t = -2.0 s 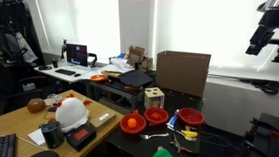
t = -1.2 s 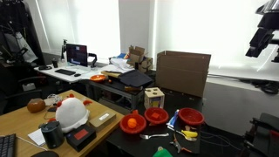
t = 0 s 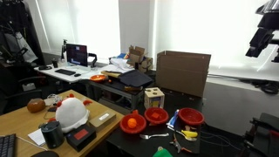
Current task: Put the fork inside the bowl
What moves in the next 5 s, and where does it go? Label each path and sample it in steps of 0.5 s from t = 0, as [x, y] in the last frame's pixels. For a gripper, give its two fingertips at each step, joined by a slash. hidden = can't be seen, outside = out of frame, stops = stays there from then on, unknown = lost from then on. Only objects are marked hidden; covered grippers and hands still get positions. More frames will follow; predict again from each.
gripper: [253, 57]/[248, 56] [253, 56]/[248, 56] [247, 55]/[242, 55] [224, 59]/[219, 60] [207, 63]/[203, 65] [200, 68]/[199, 70] [197, 71]/[200, 72] [200, 76]/[210, 76] [199, 79]/[210, 78] [189, 84]/[198, 88] [189, 91]/[198, 96]

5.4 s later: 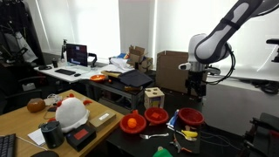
gripper: [189, 95]/[198, 102] [187, 98]/[196, 104] [187, 98]/[196, 105] [187, 98]/[196, 105] [186, 97]/[195, 104] [173, 97]/[180, 104] [163, 105]/[169, 113] [159, 113]/[165, 121] [151, 119]/[158, 127] [152, 122]/[159, 129] [152, 130]/[159, 137]

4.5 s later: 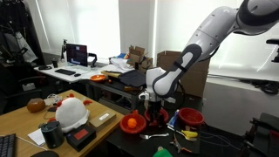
silver fork: [153, 136] [153, 136] [153, 136] [153, 136] [153, 136] [155, 134] [159, 131] [162, 130] [163, 135] stops
gripper: [152, 122]/[159, 130] [152, 130]/[159, 137] [151, 131]/[158, 139] [151, 133]/[159, 140] [149, 133]/[155, 138] [151, 135]/[152, 136] [159, 132]/[160, 133] [161, 128]/[163, 129] [165, 121]/[167, 121] [164, 119]/[170, 121] [160, 125]/[170, 130]

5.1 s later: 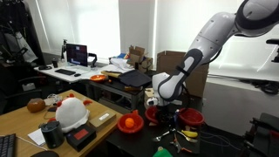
silver fork: [163, 135] [163, 135] [163, 135] [163, 135] [163, 135] [161, 134] [158, 131] [161, 124] [169, 115] [180, 109] [192, 108]
gripper: [161, 127]/[170, 133] [161, 131]/[171, 138] [159, 131]/[169, 138] [161, 133]/[168, 138] [163, 135]/[164, 136] [161, 136]/[162, 136] [156, 131]/[156, 132] [160, 124]/[161, 125] [168, 115]/[168, 115] [179, 108]/[180, 109] [193, 108]/[193, 108]

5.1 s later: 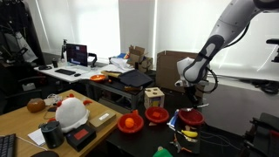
silver fork: [195, 108] [198, 112] [200, 117] [201, 119] [197, 118] stops
gripper: [195, 108]/[196, 108] [198, 110]/[199, 111] [199, 116]/[200, 117] [198, 115]/[198, 115] [190, 114]/[194, 118] [176, 109]/[185, 116] [172, 102]/[182, 107] [172, 108]/[183, 113] [169, 109]/[178, 116] [170, 95]/[174, 103] [177, 90]/[176, 97]

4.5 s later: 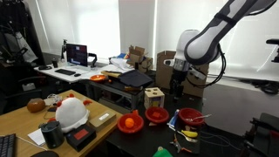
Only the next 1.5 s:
gripper: [170, 94]/[174, 102] [177, 89]/[177, 97] [185, 83]/[181, 89] [191, 77]/[185, 82]

